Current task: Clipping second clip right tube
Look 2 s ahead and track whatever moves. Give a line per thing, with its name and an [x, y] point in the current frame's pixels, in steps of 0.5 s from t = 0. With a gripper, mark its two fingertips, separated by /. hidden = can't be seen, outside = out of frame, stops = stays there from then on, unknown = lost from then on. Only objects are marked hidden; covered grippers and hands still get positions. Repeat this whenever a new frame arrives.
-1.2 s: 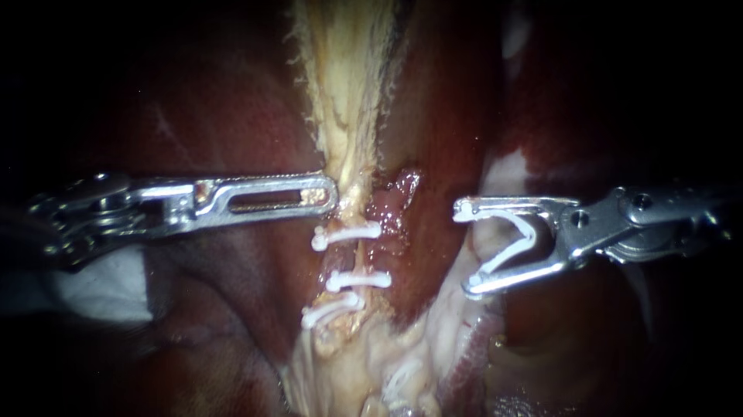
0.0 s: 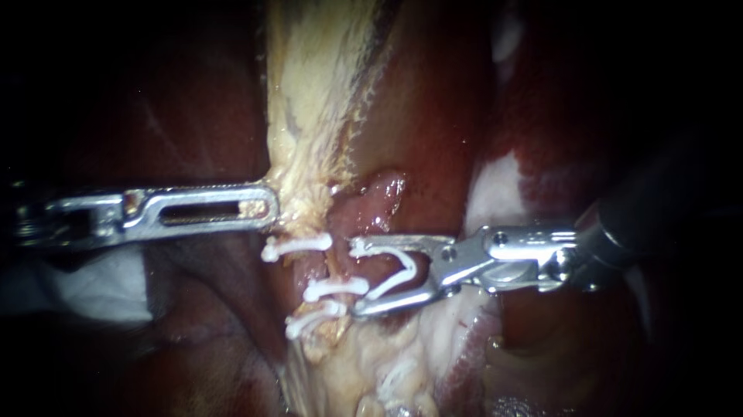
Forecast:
white surgical clip: [384, 272] [351, 286] [332, 299] [326, 300] [324, 295]
white surgical clip: [336, 288] [331, 294] [326, 300] stops
right gripper: [351, 244]/[352, 312] [318, 259]/[319, 323] [297, 275]/[299, 336] [290, 287]/[293, 327] [289, 294]/[290, 307]

